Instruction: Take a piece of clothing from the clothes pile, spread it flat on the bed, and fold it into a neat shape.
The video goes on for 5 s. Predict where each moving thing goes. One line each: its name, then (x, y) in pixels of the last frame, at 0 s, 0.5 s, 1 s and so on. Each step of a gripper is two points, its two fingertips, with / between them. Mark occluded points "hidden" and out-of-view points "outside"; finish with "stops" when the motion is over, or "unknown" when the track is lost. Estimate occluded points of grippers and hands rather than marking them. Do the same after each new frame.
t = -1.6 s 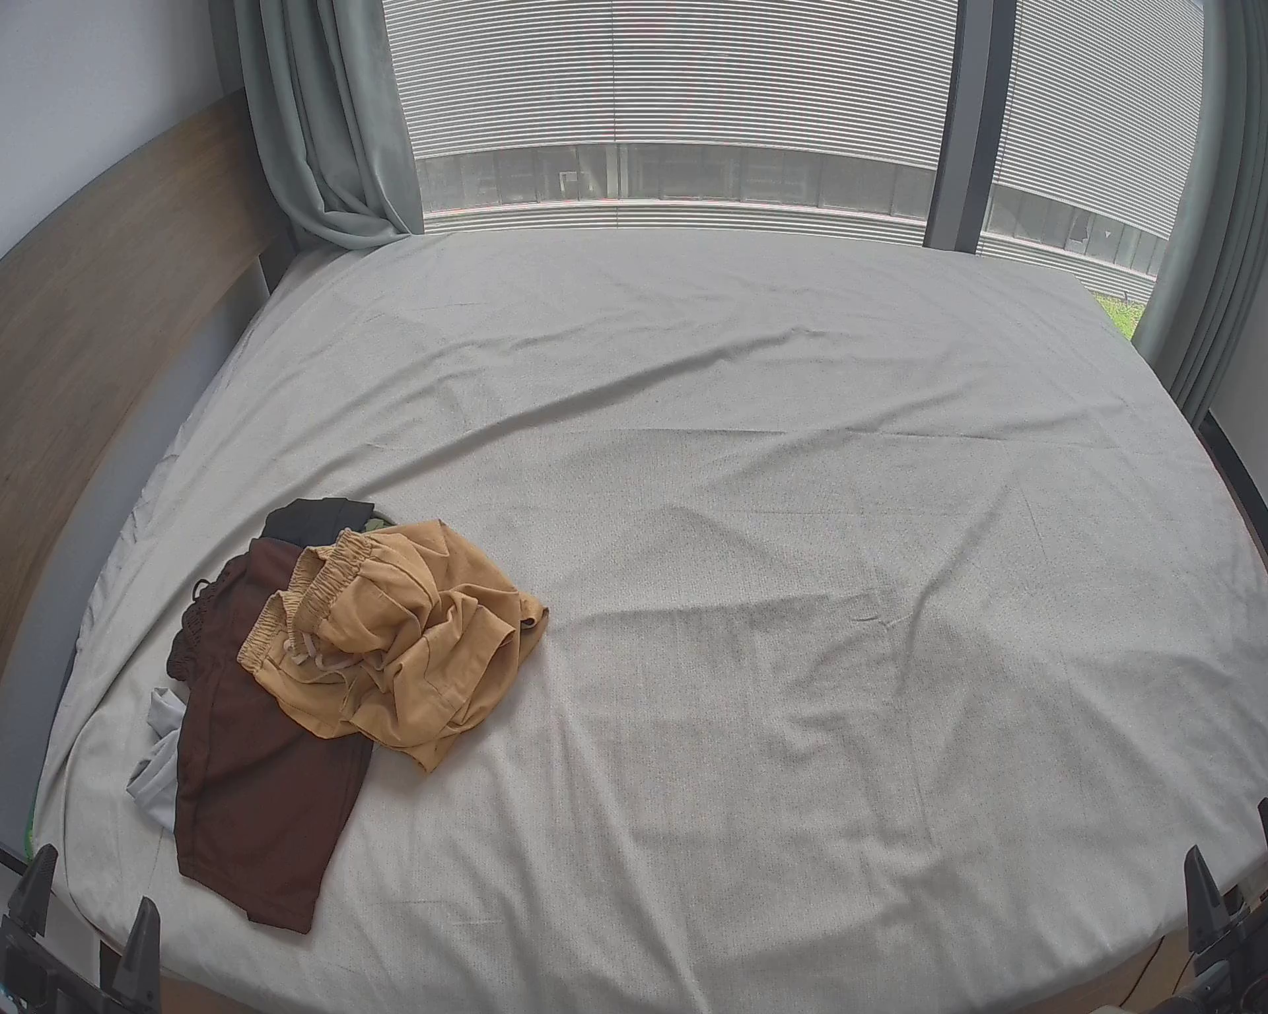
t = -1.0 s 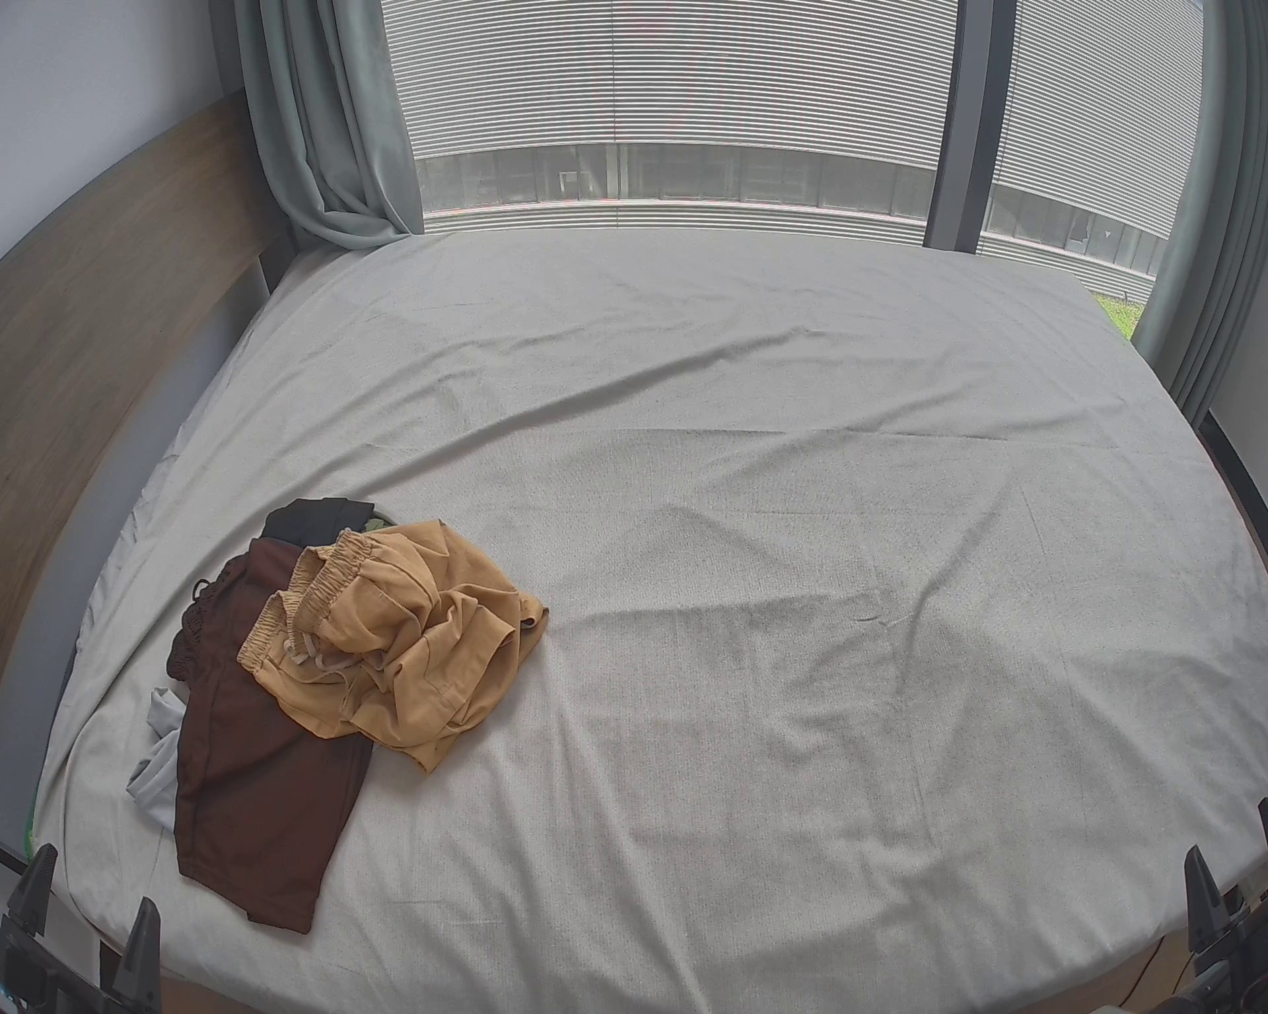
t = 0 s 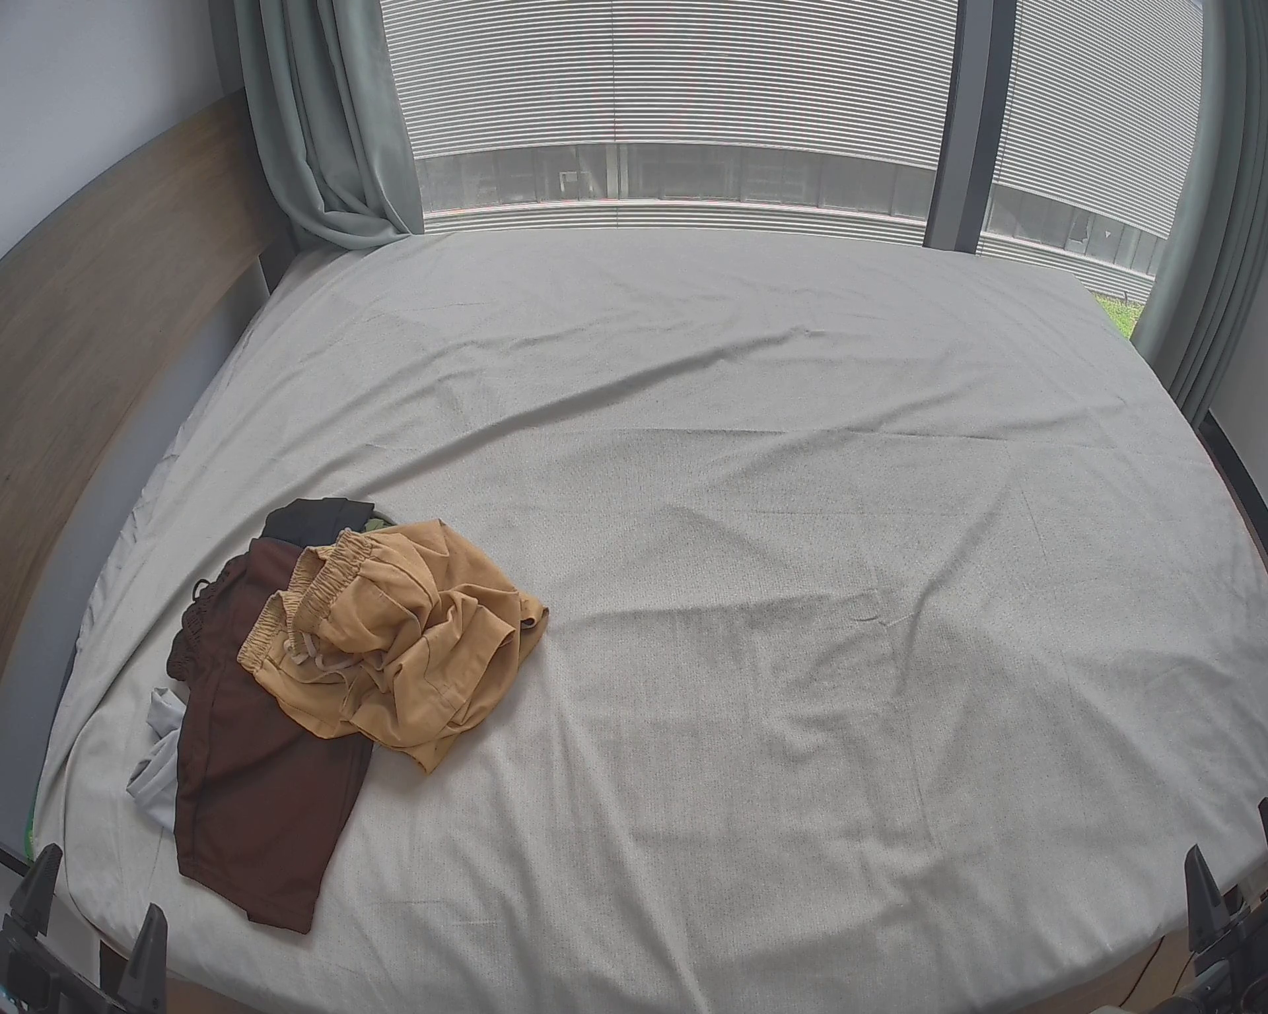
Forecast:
robot's left gripper: (58, 846)/(153, 906) outside/(59, 834) (34, 720)/(93, 778) (83, 660)/(143, 703) (134, 628)/(204, 654) (152, 599)/(221, 605) (176, 592)/(232, 592) (202, 580)/(255, 578) (226, 563)/(269, 557) (243, 560)/(285, 552) (270, 544)/(309, 534)

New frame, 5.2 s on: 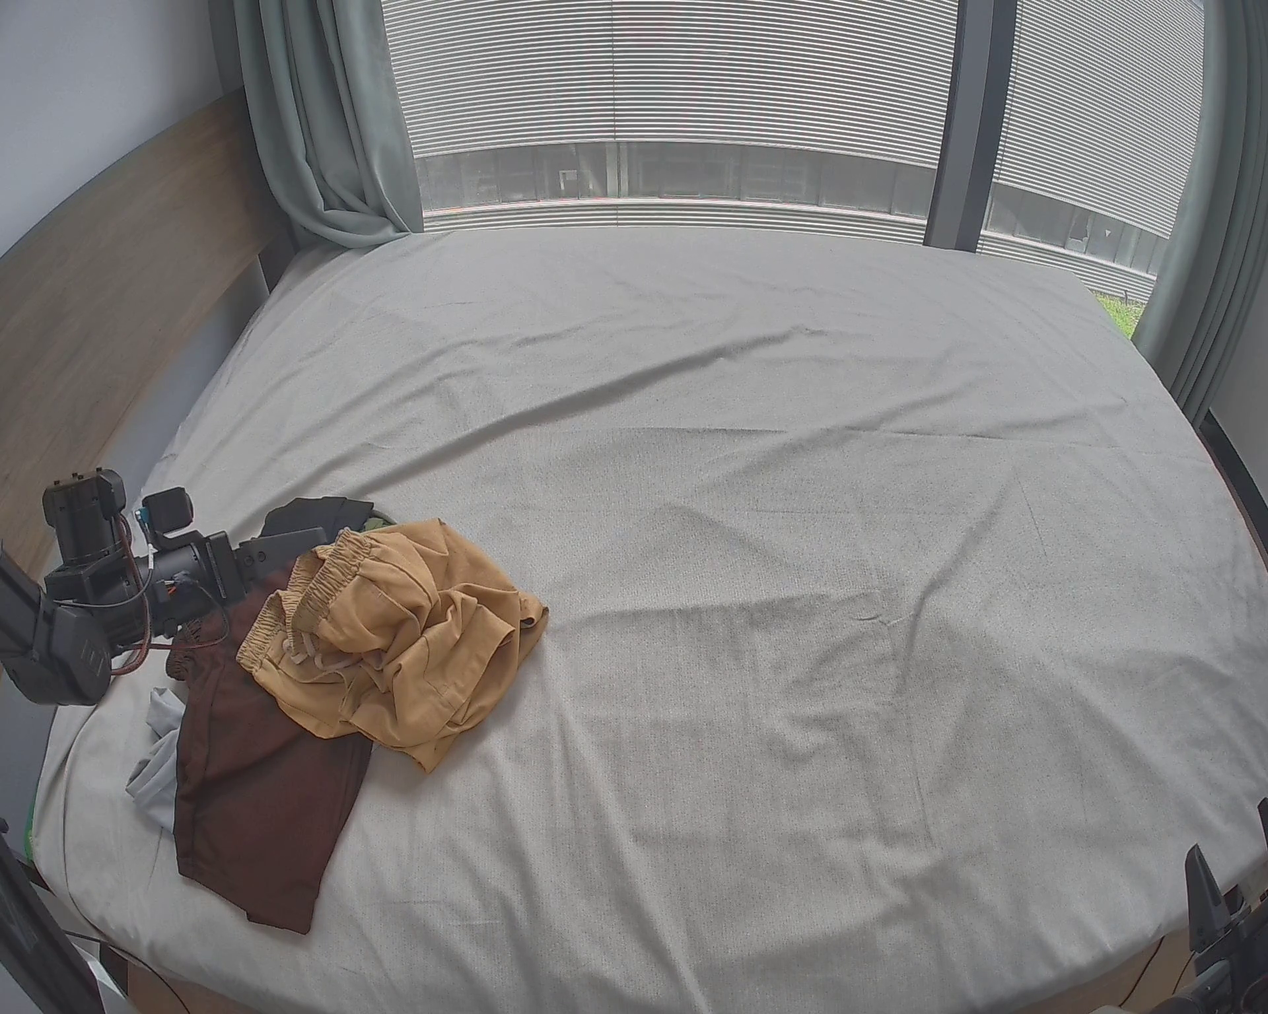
tan drawstring shorts: (400, 638) (400, 638) (400, 638) (400, 638) (401, 638) (403, 638) (406, 640) (408, 644) (412, 646) (424, 650) (444, 665)
robot's left gripper: (281, 546)/(320, 536) (325, 555)/(365, 548) (341, 586)/(382, 580) (357, 585)/(396, 581) (369, 586)/(405, 582) (385, 596)/(387, 596) (364, 582)/(366, 581) (364, 588)/(366, 587) (381, 588)/(383, 587) (423, 576)/(426, 574) (448, 595)/(450, 593)

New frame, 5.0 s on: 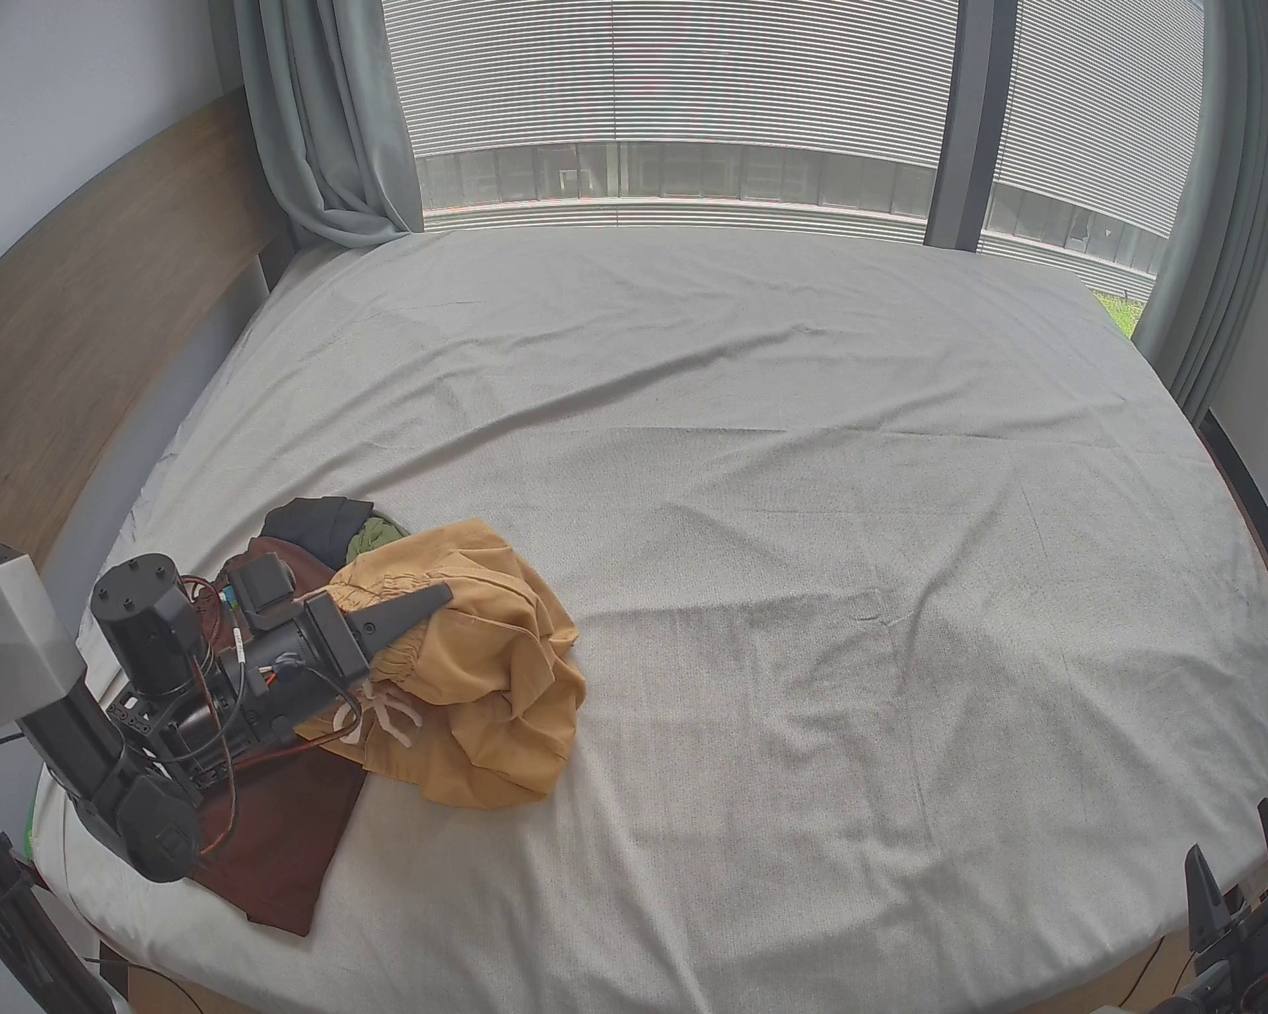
tan drawstring shorts: (444, 665) (481, 673) (517, 679) (571, 680) (674, 683) (747, 691) (807, 688) (853, 665) (771, 682) (692, 711) (673, 723)
robot's left gripper: (448, 595)/(450, 593) (516, 568)/(518, 563) (576, 534)/(578, 528) (636, 483)/(638, 476) (727, 391)/(728, 382) (823, 391)/(826, 381) (924, 394)/(927, 383) (949, 282)/(949, 268) (763, 453)/(766, 445) (630, 511)/(632, 506) (555, 580)/(558, 577)

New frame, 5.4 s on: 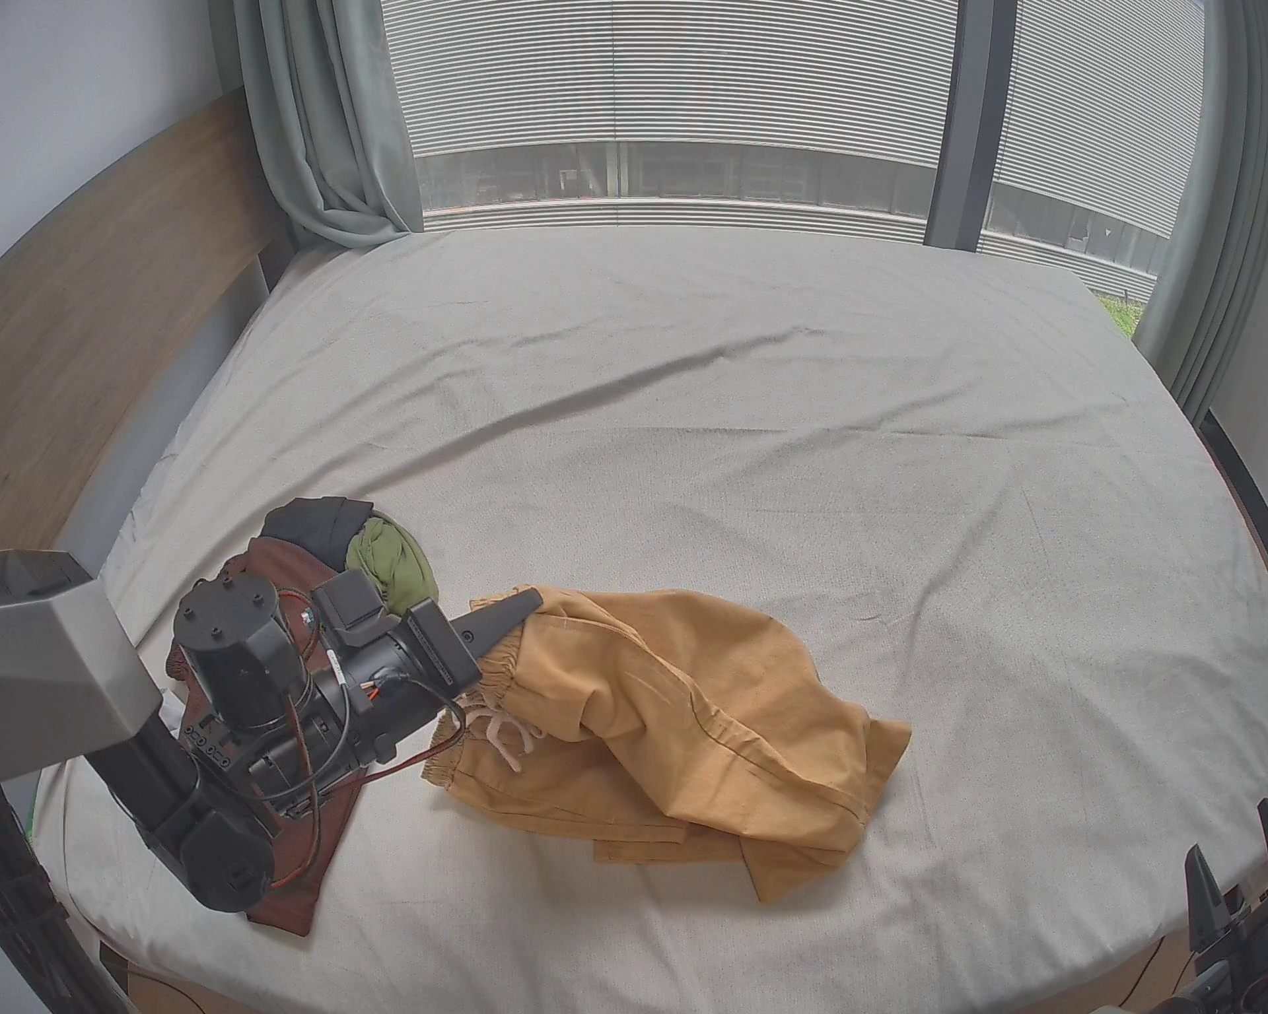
robot's left gripper: (530, 604)/(533, 601) (502, 628)/(505, 625) (496, 632)/(499, 629) (494, 629)/(497, 626) (493, 626)/(497, 624) stops
robot's right gripper: (1199, 842)/(1265, 798) (1199, 841)/(1265, 798) (1200, 841)/(1265, 798) outside (1234, 738)/(1252, 690) (1153, 641)/(1180, 613) (1035, 630)/(1082, 610) (954, 715)/(1011, 700) (923, 731)/(984, 722) (889, 773)/(952, 768) (865, 795)/(927, 790)

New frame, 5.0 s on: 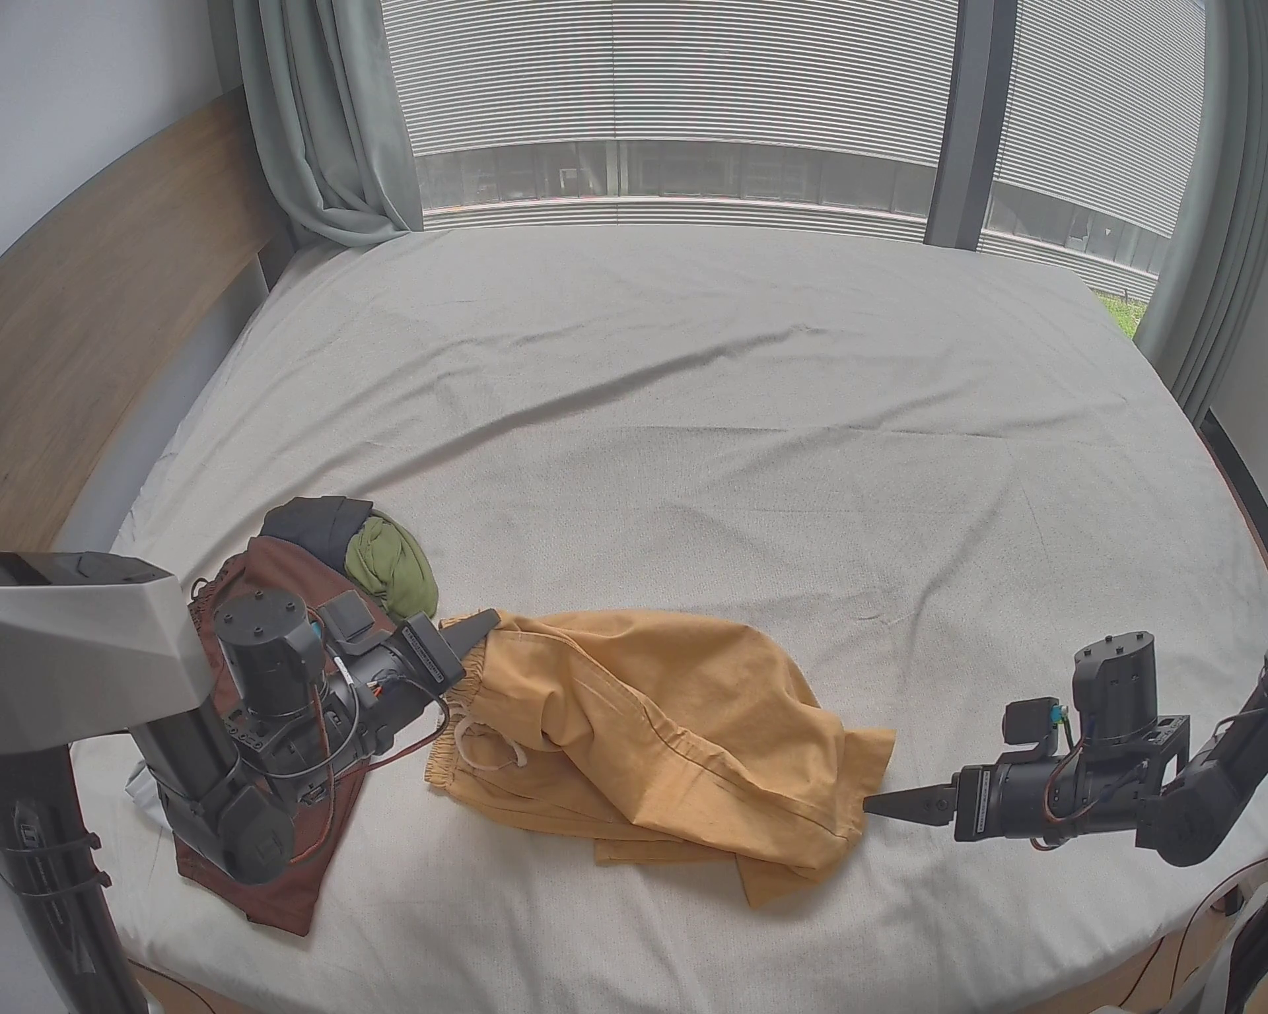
robot's left gripper: (489, 617)/(493, 615) (486, 616)/(489, 613) (482, 612)/(485, 609) (482, 608)/(485, 605) (473, 604)/(477, 601) (471, 606)/(475, 603) (472, 603)/(475, 600) (473, 604)/(476, 601) (472, 621)/(475, 618) (472, 643)/(476, 641) (471, 637)/(475, 635)
robot's right gripper: (865, 795)/(927, 790) (838, 795)/(897, 797) (811, 836)/(870, 840) (791, 843)/(850, 847) (784, 836)/(841, 841) (799, 835)/(846, 833) (787, 836)/(835, 831) (807, 831)/(818, 830) (866, 746)/(868, 747) (883, 712)/(885, 712) (841, 751)/(870, 757)

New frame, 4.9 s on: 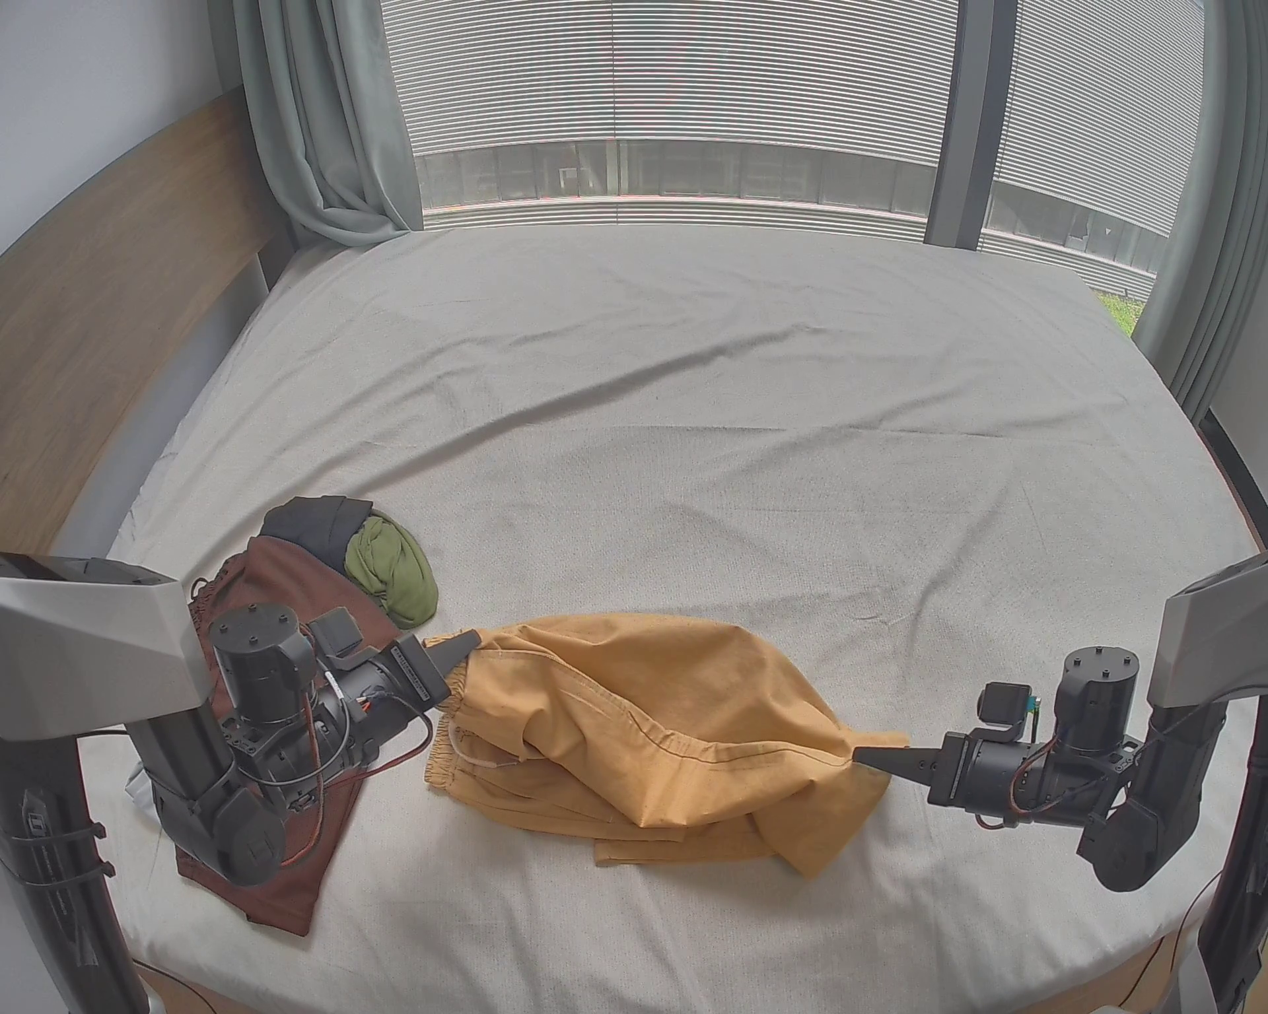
tan drawstring shorts: (658, 741) (660, 741) (660, 741) (659, 738) (661, 727) (666, 710) (668, 697) (668, 688) (668, 679) (670, 667) (672, 657)
robot's left gripper: (471, 637)/(475, 635) (471, 635)/(474, 633) (471, 633)/(475, 631) (472, 624)/(476, 621) (464, 563)/(467, 560) (454, 541)/(457, 538) (442, 522)/(445, 519) (427, 509)/(429, 506) (414, 494)/(417, 491) (407, 494)/(410, 490) (400, 492)/(403, 489)
robot's right gripper: (854, 749)/(867, 752) (819, 756)/(859, 761) (798, 767)/(840, 770) (820, 760)/(822, 760) (843, 714)/(845, 714) (881, 651)/(882, 652) (900, 627)/(901, 628) (921, 603)/(922, 604) (934, 585)/(935, 586) (951, 555)/(952, 556) (966, 524)/(967, 525)

